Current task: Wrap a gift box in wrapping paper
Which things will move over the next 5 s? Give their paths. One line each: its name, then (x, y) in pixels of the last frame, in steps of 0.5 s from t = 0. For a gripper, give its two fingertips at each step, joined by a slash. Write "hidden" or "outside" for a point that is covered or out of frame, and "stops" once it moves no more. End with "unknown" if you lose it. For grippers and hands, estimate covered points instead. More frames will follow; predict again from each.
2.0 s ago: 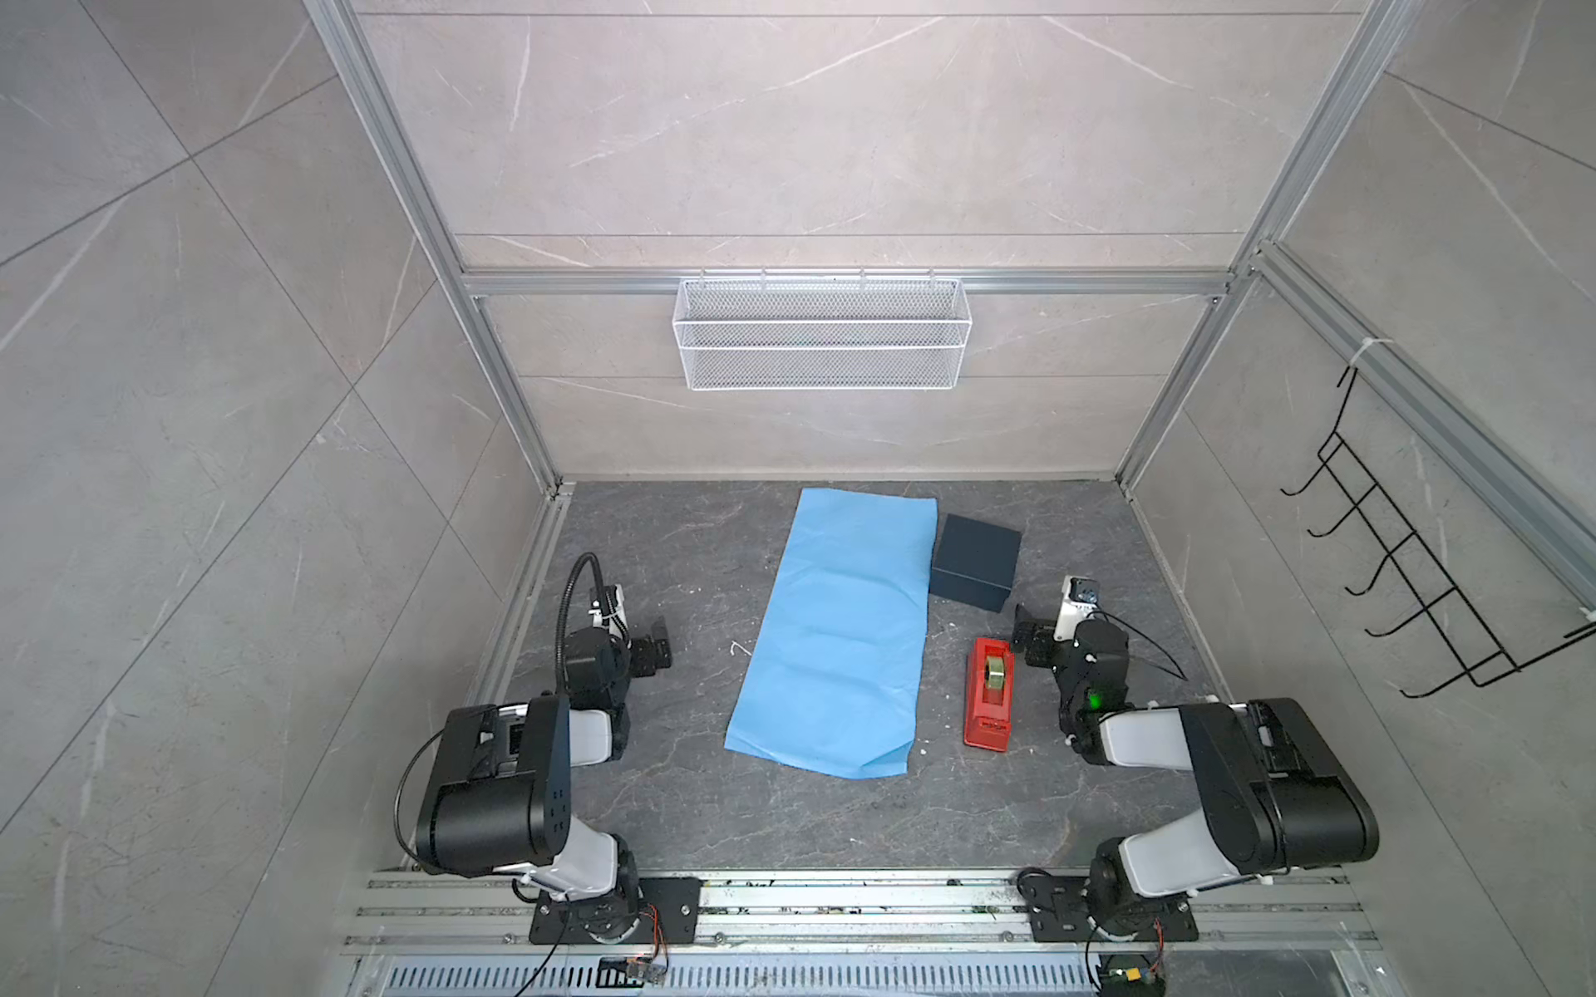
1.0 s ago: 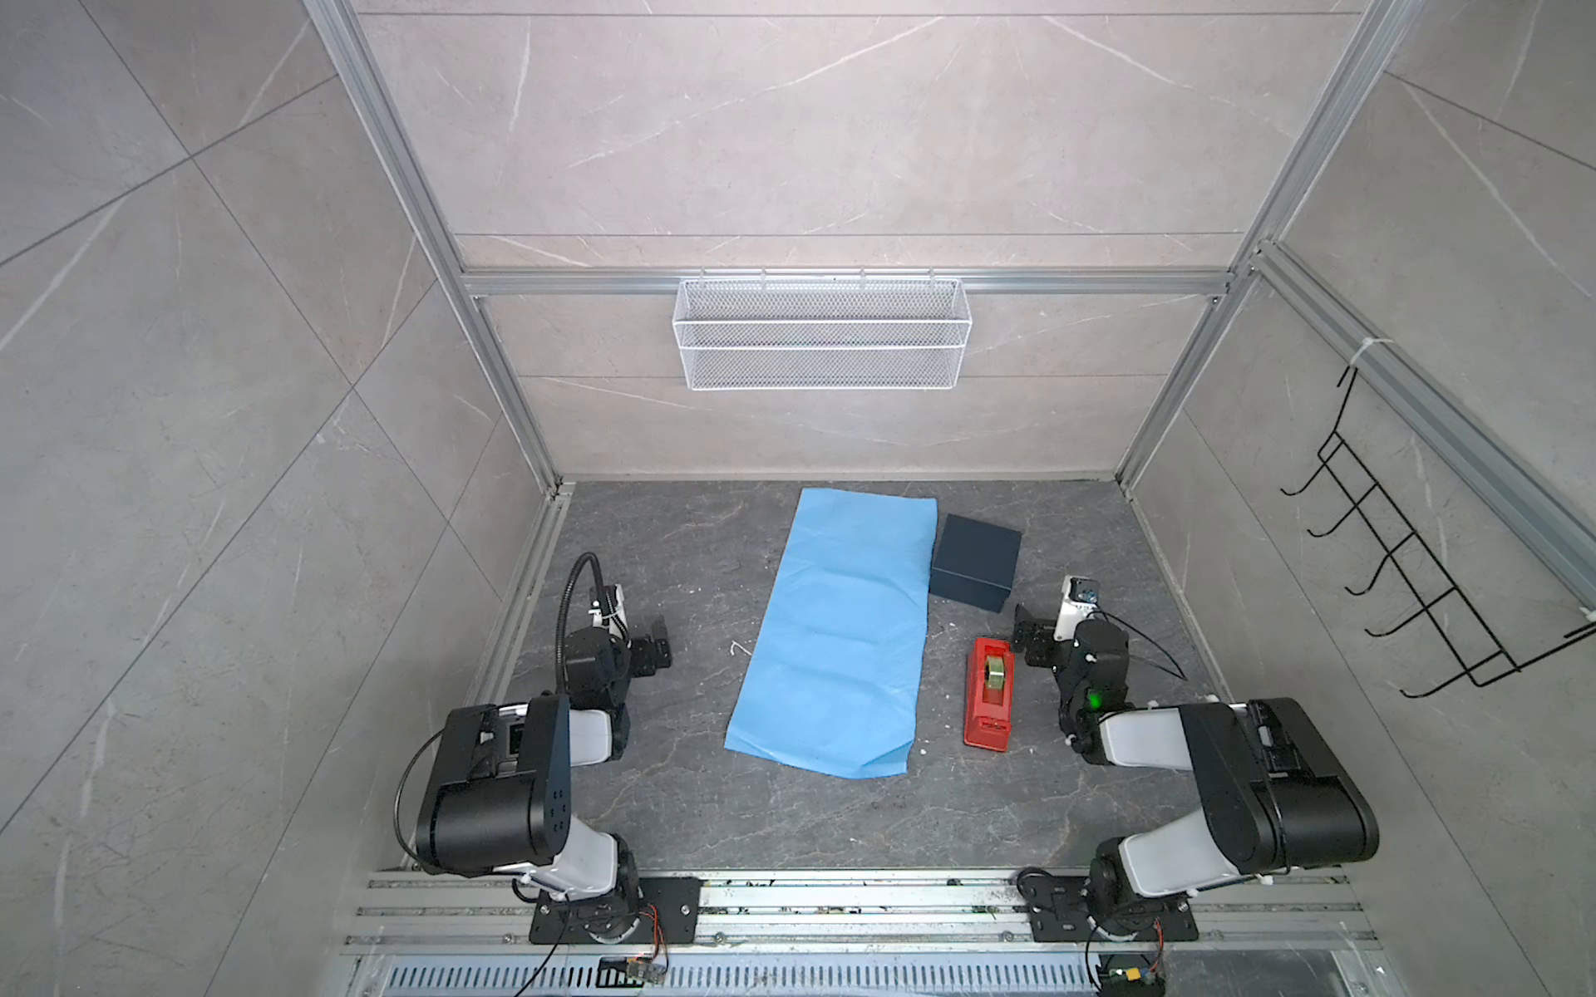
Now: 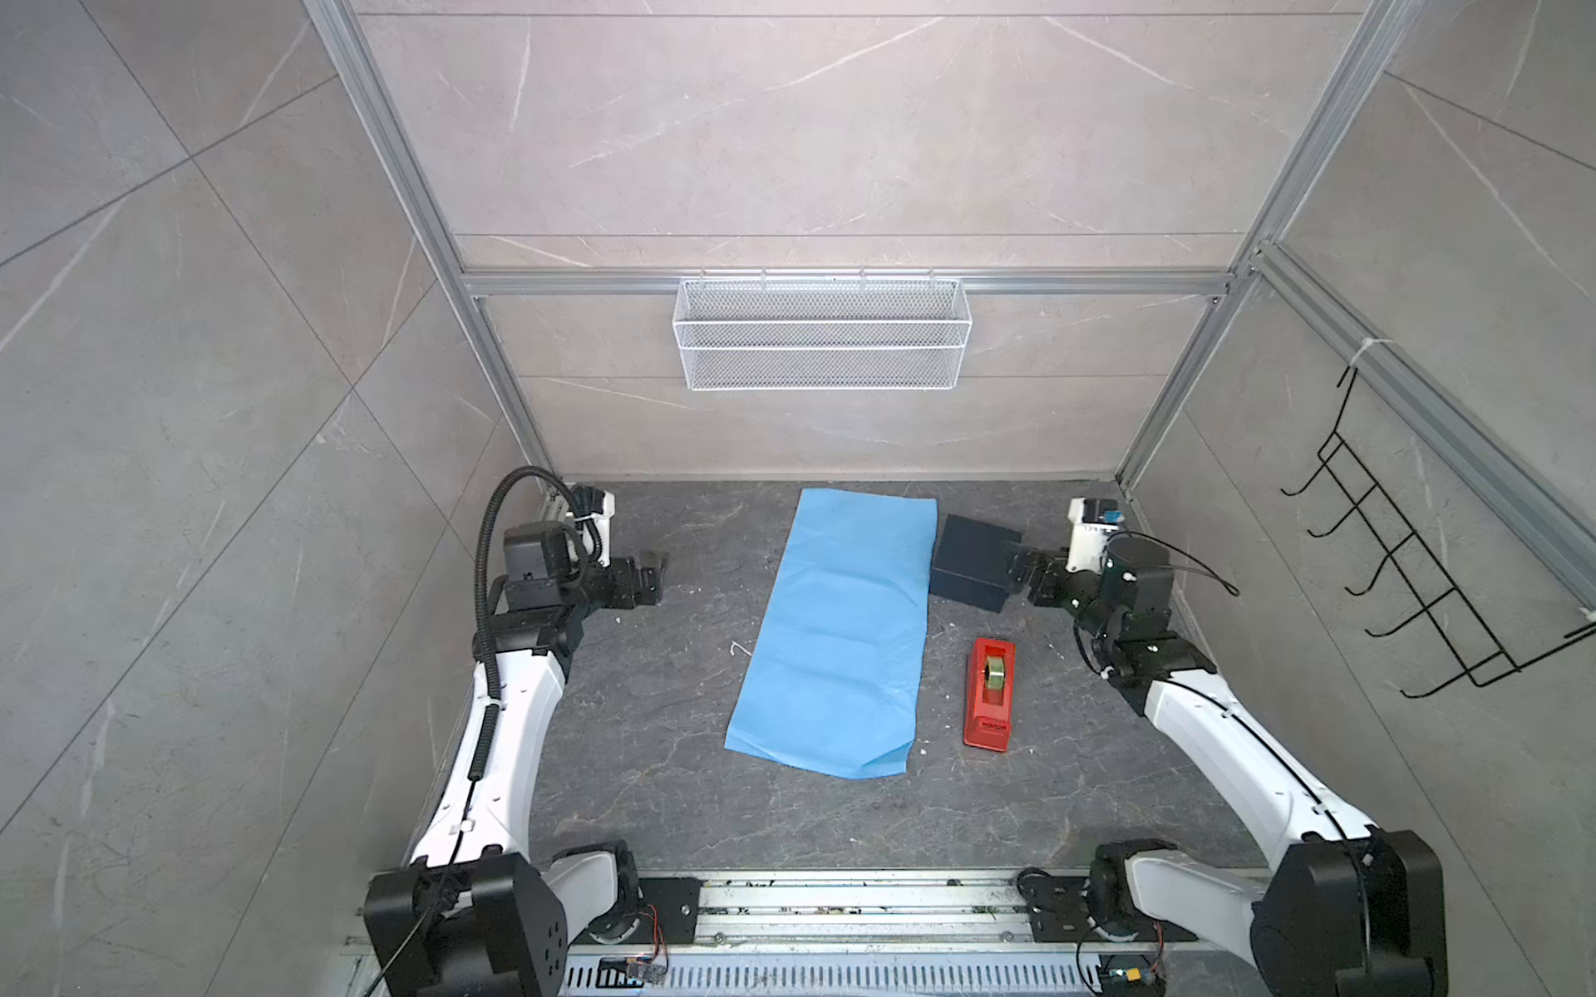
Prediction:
blue wrapping paper: (840, 633) (840, 633) (840, 633) (835, 630) (812, 605) (793, 581) (793, 583) (793, 583) (793, 583) (764, 623) (756, 637)
robot's left gripper: (599, 558)/(662, 558) (597, 610)/(653, 597) (592, 610)/(648, 595) (591, 609)/(646, 593) (588, 606)/(644, 591) (597, 579)/(656, 572) (725, 528)/(777, 549) (819, 525)/(863, 554) (813, 547)/(855, 575) (785, 582)/(824, 619) (752, 584)/(796, 625)
robot's right gripper: (999, 547)/(1055, 552) (883, 658)/(935, 646) (877, 746)/(927, 733) (869, 776)/(918, 764) (773, 740)/(817, 726) (730, 719)/(772, 702) (820, 693)/(869, 674) (904, 672)/(965, 664) (929, 672)/(993, 667) (922, 655)/(984, 650) (863, 592)/(916, 588)

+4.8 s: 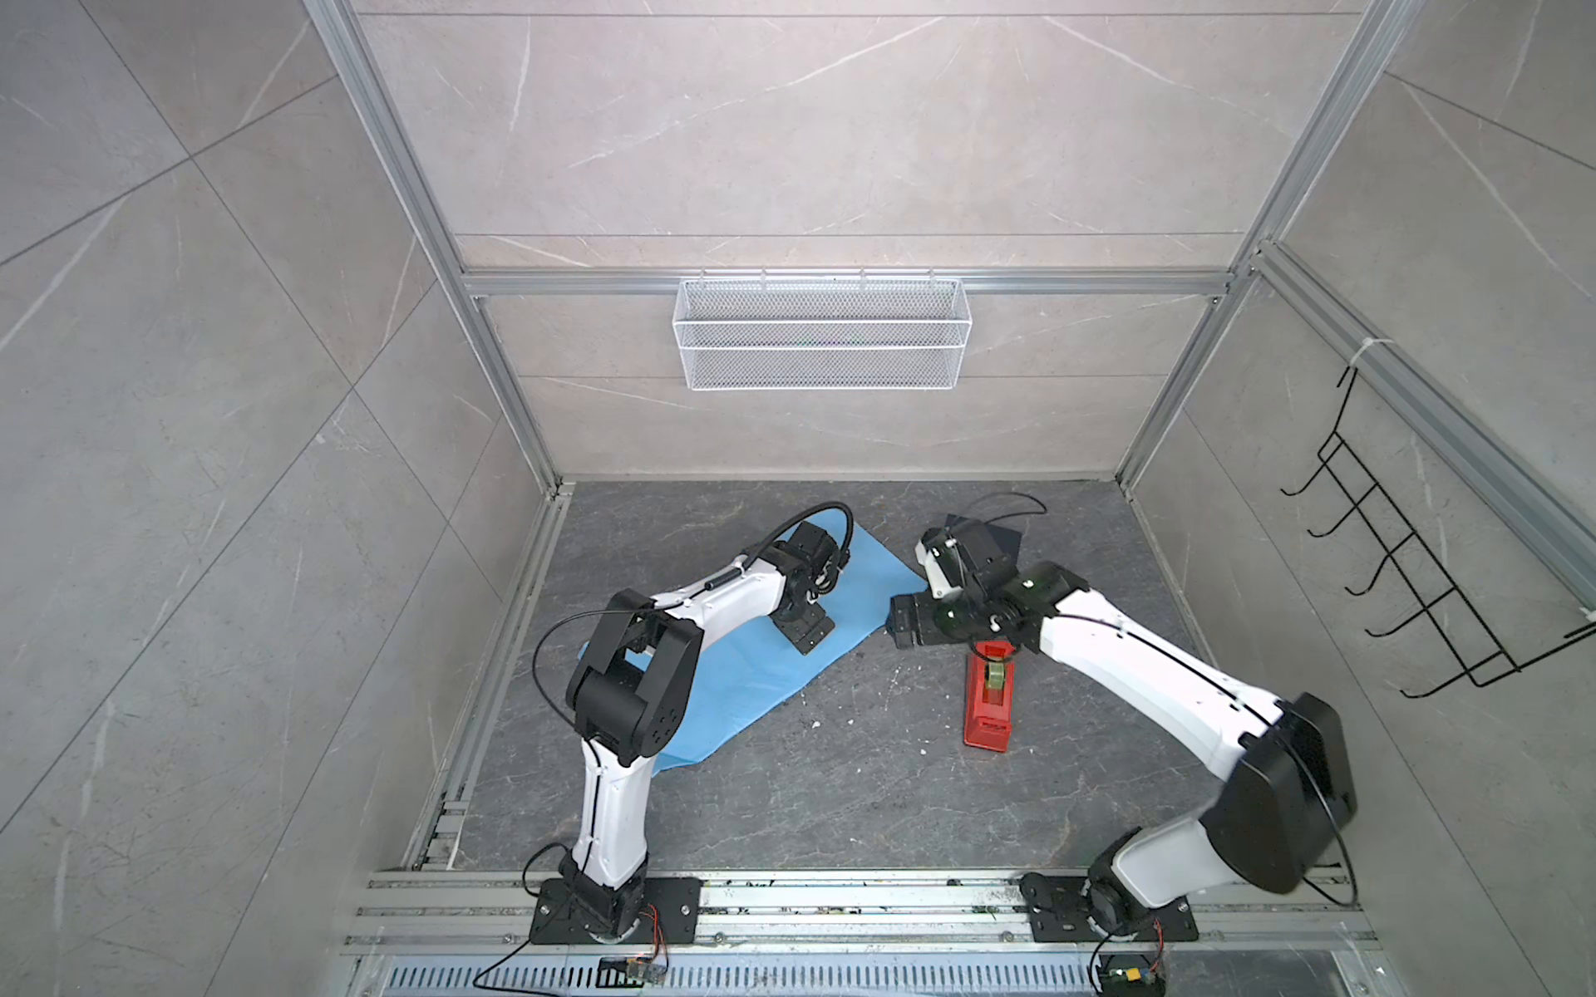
robot's left gripper: (770, 593)/(809, 633) (703, 588)/(754, 619) (651, 617)/(704, 644) (629, 654)/(676, 688) (613, 644)/(658, 680) (597, 615)/(642, 651) (601, 605)/(644, 642) (617, 601)/(656, 643) (692, 502)/(739, 542) (840, 476)/(890, 498) (905, 520)/(950, 521)
robot's right gripper: (888, 624)/(946, 618) (844, 562)/(889, 564) (826, 575)/(869, 575) (837, 619)/(881, 616) (846, 647)/(890, 646) (834, 584)/(879, 585) (856, 628)/(901, 627) (875, 658)/(920, 660) (883, 659)/(932, 667) (956, 584)/(1005, 606) (1011, 566)/(1046, 596)

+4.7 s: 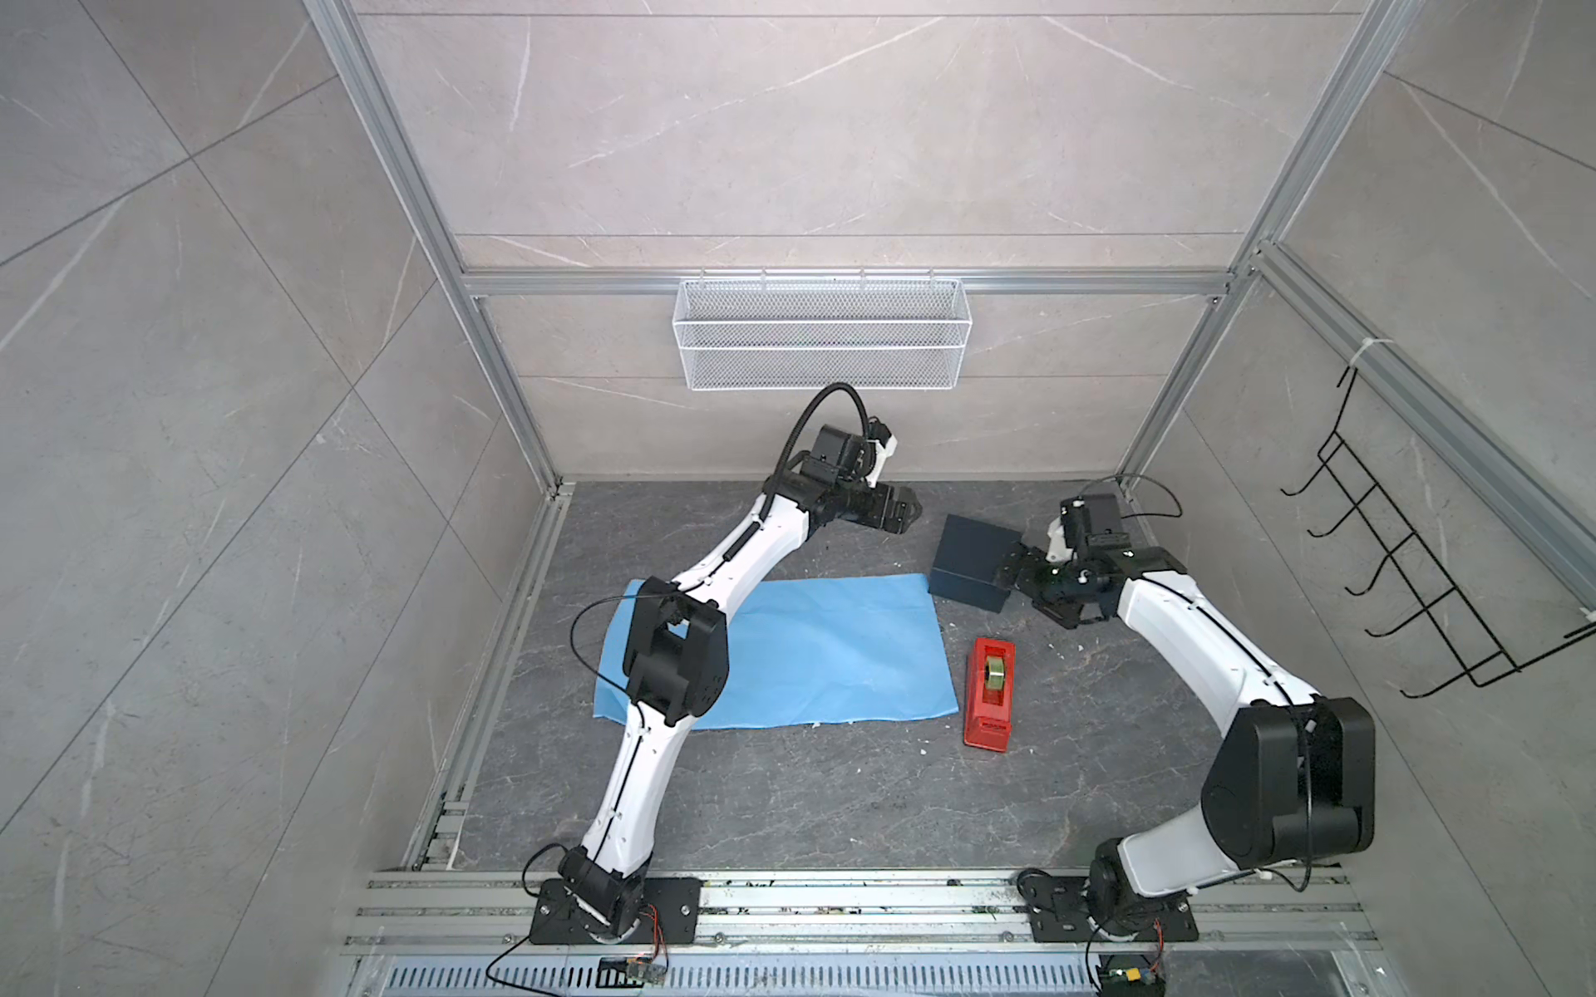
dark navy gift box: (975, 561) (975, 561) (975, 561) (973, 559) (970, 556) (934, 541) (841, 612) (800, 647) (796, 645) stops
robot's left gripper: (873, 496)/(921, 507) (914, 535)/(958, 533) (930, 553)/(962, 550) (943, 547)/(963, 546) (940, 538)/(958, 535) (896, 528)/(913, 521) (794, 618)/(813, 606) (757, 653)/(780, 634) (752, 657)/(780, 636) (751, 639)/(775, 622) (747, 641)/(771, 624)
robot's right gripper: (992, 575)/(1038, 603) (1006, 568)/(1037, 597) (996, 564)/(1020, 587) (992, 557)/(1009, 575) (986, 553)/(1004, 571) (948, 546)/(968, 560) (853, 614)/(878, 621) (813, 643)/(841, 647) (804, 641)/(836, 645) stops

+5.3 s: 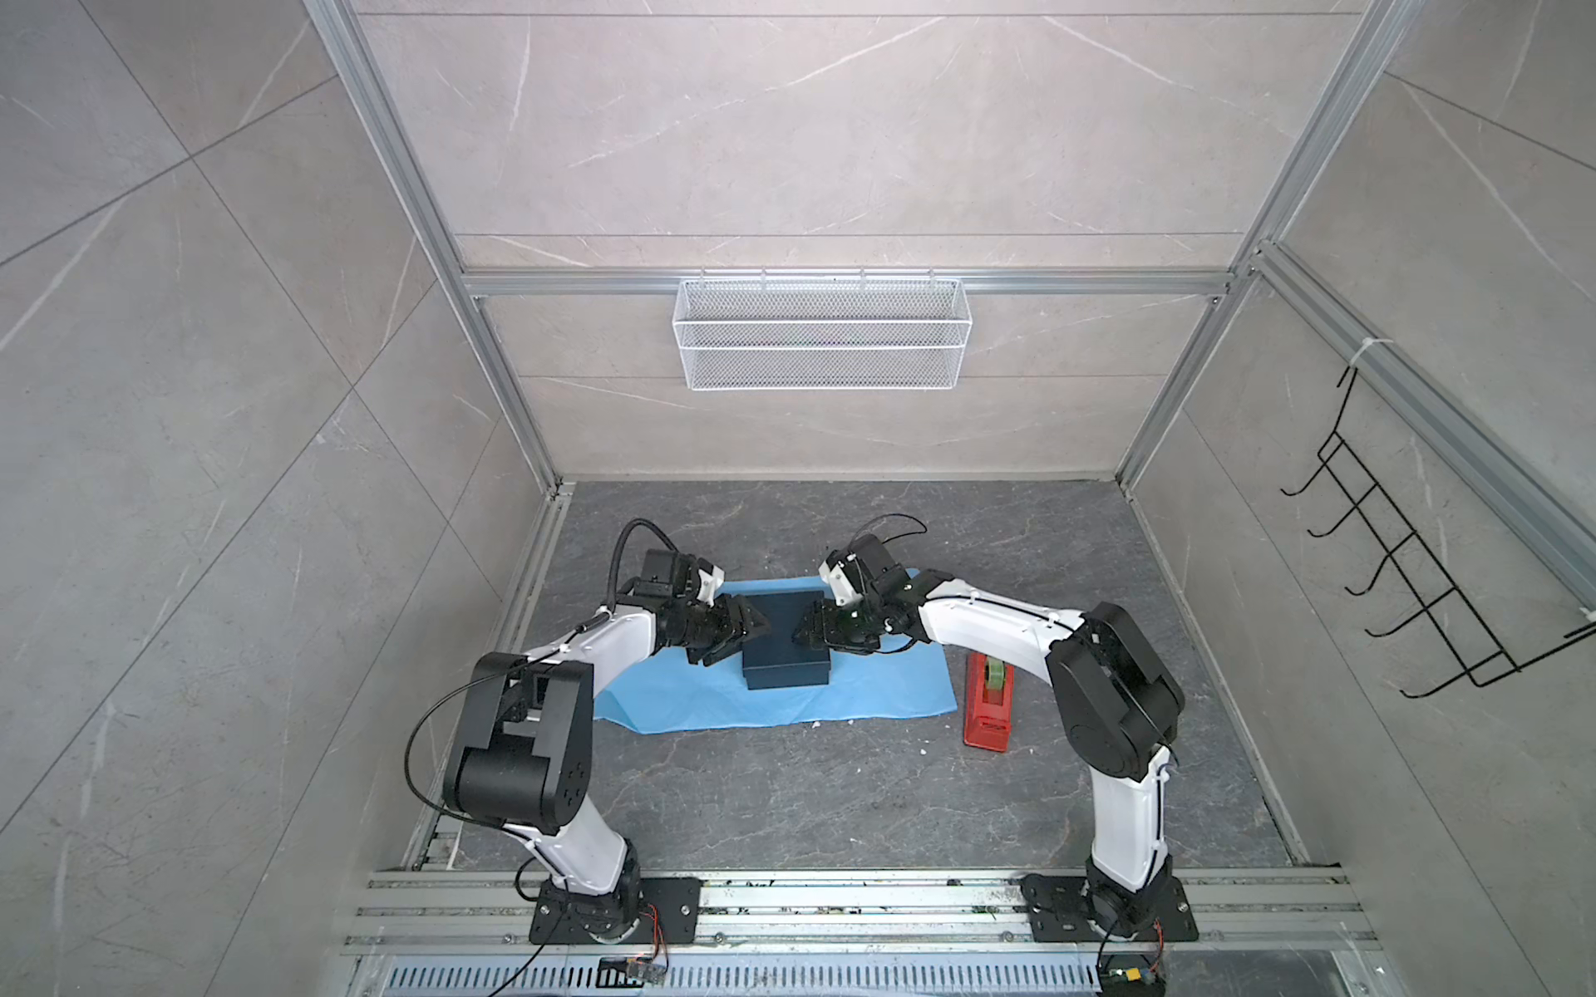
robot's left gripper: (745, 642)/(770, 625) (739, 641)/(764, 624) (734, 639)/(759, 623) (733, 638)/(757, 623) (725, 641)/(755, 624) (701, 625)/(740, 608) (707, 628)/(741, 612) (721, 644)/(752, 634) stops
robot's right gripper: (794, 639)/(826, 642) (790, 641)/(823, 646) (787, 643)/(819, 647) (782, 635)/(814, 639) (808, 633)/(847, 637) (926, 641)/(987, 644) (897, 608)/(941, 618) (913, 610)/(950, 620) (899, 610)/(931, 622) (878, 605)/(904, 620) (911, 632)/(946, 639)

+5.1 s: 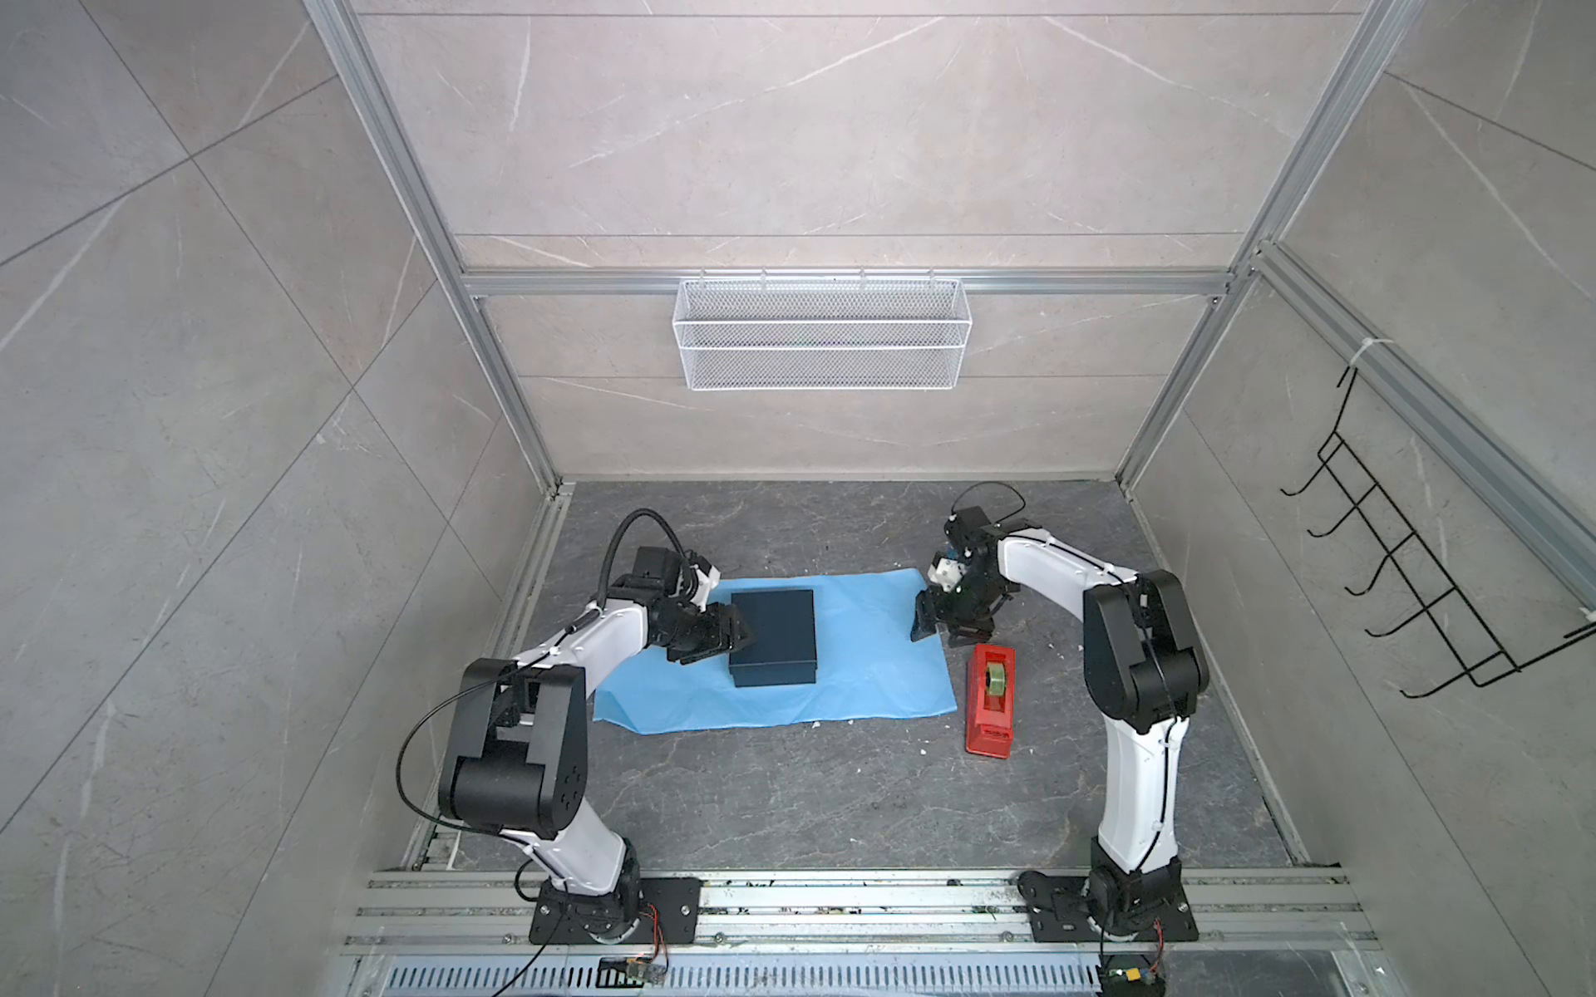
blue wrapping paper: (778, 651) (768, 648) (758, 646) (761, 644) (768, 642) (771, 642) (768, 643) (750, 642) (725, 646) stops
robot's left gripper: (721, 644)/(750, 636) (721, 644)/(751, 636) (721, 644)/(751, 636) (721, 644)/(751, 636) (722, 644)/(751, 635) (722, 644)/(751, 635) (722, 644)/(751, 635) (715, 642)/(752, 632) (734, 592)/(761, 581) (745, 589)/(770, 579) (746, 585)/(753, 582)
robot's right gripper: (914, 640)/(950, 646) (914, 665)/(950, 671) (868, 654)/(898, 665) (846, 623)/(867, 639) (856, 583)/(873, 599) (875, 614)/(889, 626) (896, 634)/(897, 635) (843, 623)/(845, 624) (788, 623)/(789, 624) (762, 639)/(763, 639) (753, 640)/(754, 640)

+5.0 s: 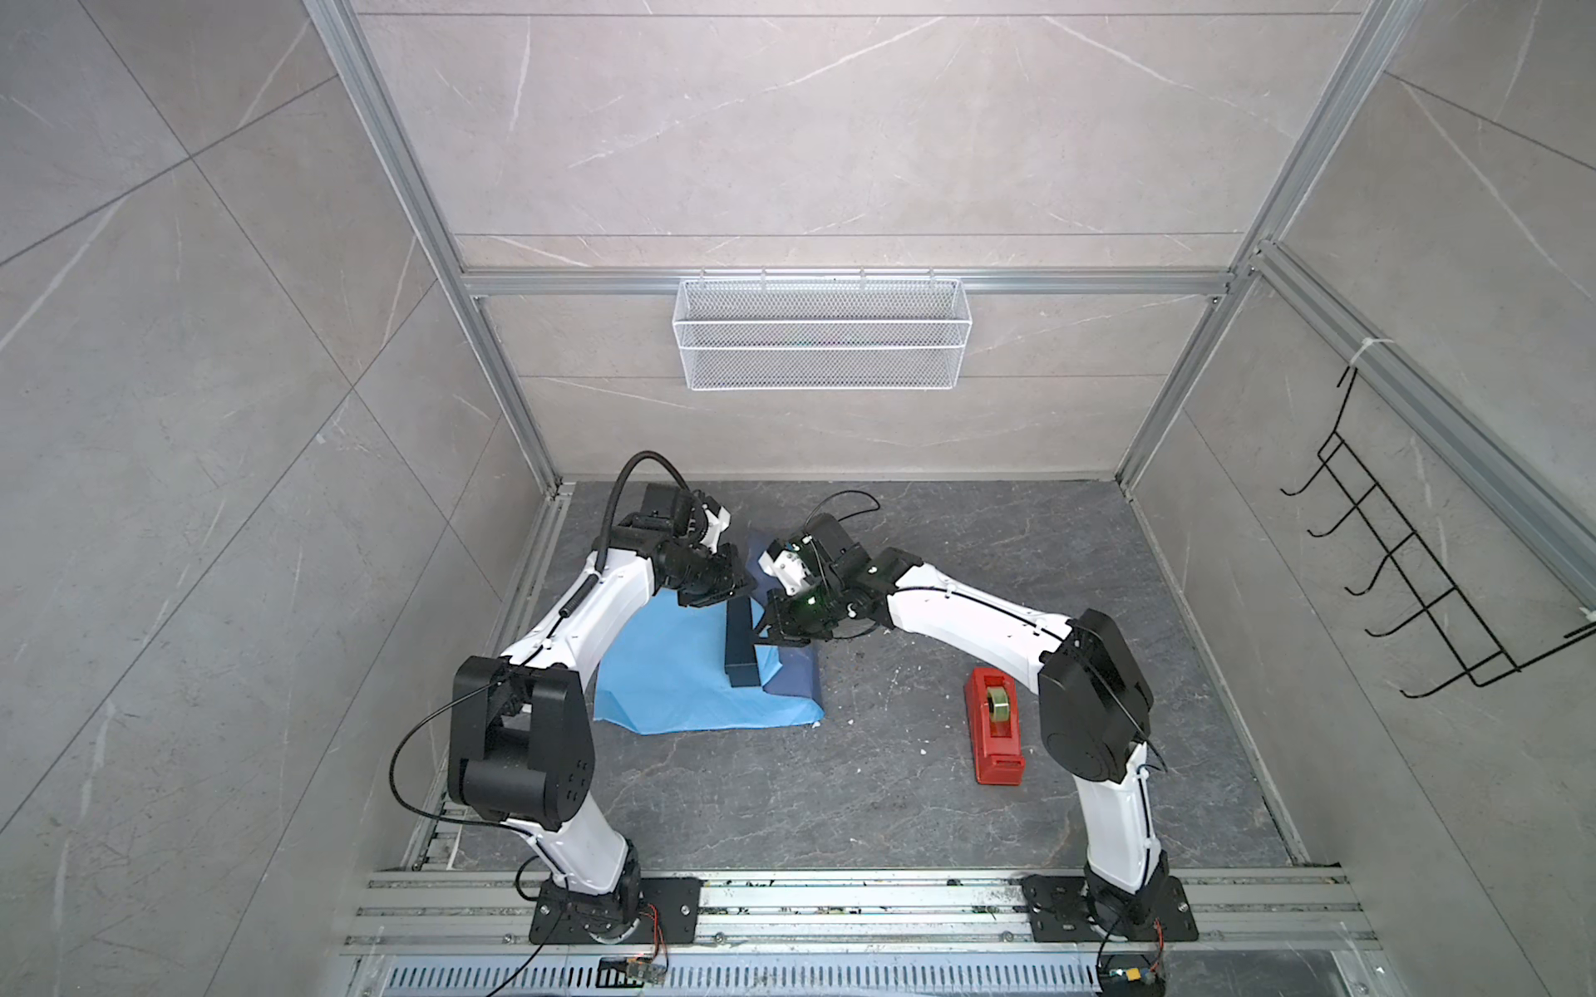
blue wrapping paper: (718, 648) (718, 648) (718, 648) (718, 648) (718, 648) (718, 648) (722, 648) (729, 648) (759, 650) (766, 651) (789, 647)
robot's left gripper: (746, 585)/(753, 582) (747, 589)/(747, 589) (738, 599)/(739, 599) (730, 605)/(731, 605) (714, 617)/(741, 612) (709, 639)/(741, 624) (725, 633)/(740, 625) (734, 625)/(735, 624) (773, 630)/(773, 630) (778, 633)/(779, 632) (806, 629)/(806, 629)
robot's right gripper: (753, 640)/(754, 640) (743, 650)/(754, 650) (786, 616)/(817, 617) (787, 627)/(822, 629) (786, 633)/(819, 635) (784, 633)/(816, 635) (786, 632)/(817, 635) (801, 630)/(833, 634) (833, 634)/(863, 640) (836, 638)/(865, 644) (858, 629)/(887, 636)

